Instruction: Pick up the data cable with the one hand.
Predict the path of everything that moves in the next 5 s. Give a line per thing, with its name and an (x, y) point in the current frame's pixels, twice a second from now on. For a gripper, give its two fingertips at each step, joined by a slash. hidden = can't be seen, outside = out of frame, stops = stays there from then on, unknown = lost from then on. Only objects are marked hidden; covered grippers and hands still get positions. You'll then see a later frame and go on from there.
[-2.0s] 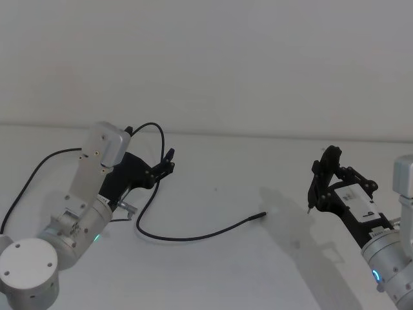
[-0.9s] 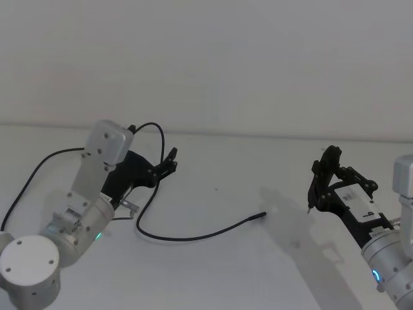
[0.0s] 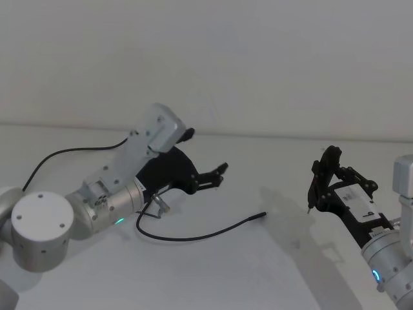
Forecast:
robot's left gripper: (193, 132)/(224, 166) (215, 143)/(237, 186) (224, 160)/(232, 210) (223, 181)/(224, 232) (219, 191)/(224, 239) (214, 195)/(221, 240) (211, 198)/(218, 242) (211, 201)/(218, 241) (213, 210)/(217, 231) (213, 218)/(214, 222) (213, 217)/(214, 221)

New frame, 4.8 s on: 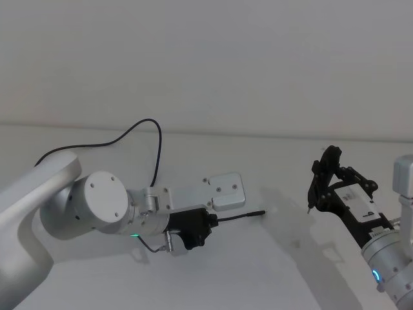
black data cable: (132, 179) (138, 175) (143, 171) (146, 169) stops
black electric screwdriver: (323, 176) (328, 167) (332, 159) (353, 135) (364, 119) (358, 115) (350, 114) (344, 114) (344, 115) (344, 117) (346, 119)
robot's left gripper: (213, 219)/(214, 222) (219, 209)/(220, 212) (230, 189)/(231, 192) (229, 179)/(230, 182) (229, 176)/(230, 179) stops
robot's right gripper: (317, 161)/(329, 158) (320, 157)/(332, 154) (328, 143)/(340, 142) (352, 116)/(363, 116) (370, 95)/(380, 96) (361, 96)/(371, 97) (353, 92)/(362, 93) (347, 92)/(356, 94) (346, 93)/(355, 95) (347, 96)/(356, 97) (348, 98)/(357, 99)

